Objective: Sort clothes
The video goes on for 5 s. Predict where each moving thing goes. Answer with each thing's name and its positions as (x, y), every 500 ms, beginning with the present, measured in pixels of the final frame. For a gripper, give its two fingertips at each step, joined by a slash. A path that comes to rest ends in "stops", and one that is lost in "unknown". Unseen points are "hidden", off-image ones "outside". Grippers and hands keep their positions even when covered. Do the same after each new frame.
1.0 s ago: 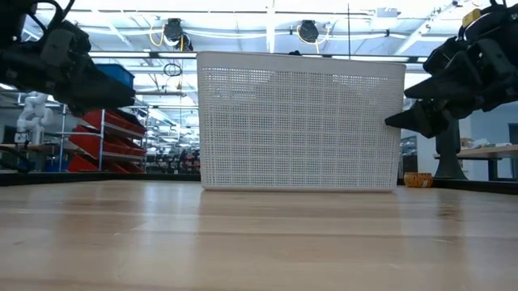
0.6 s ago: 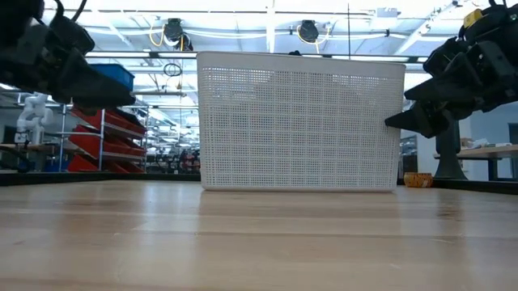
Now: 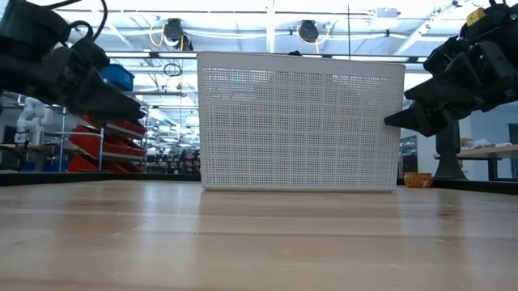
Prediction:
right gripper: (404, 94)/(384, 121) (408, 113)/(390, 135) (405, 98)/(389, 119) (422, 65)/(392, 87) stops

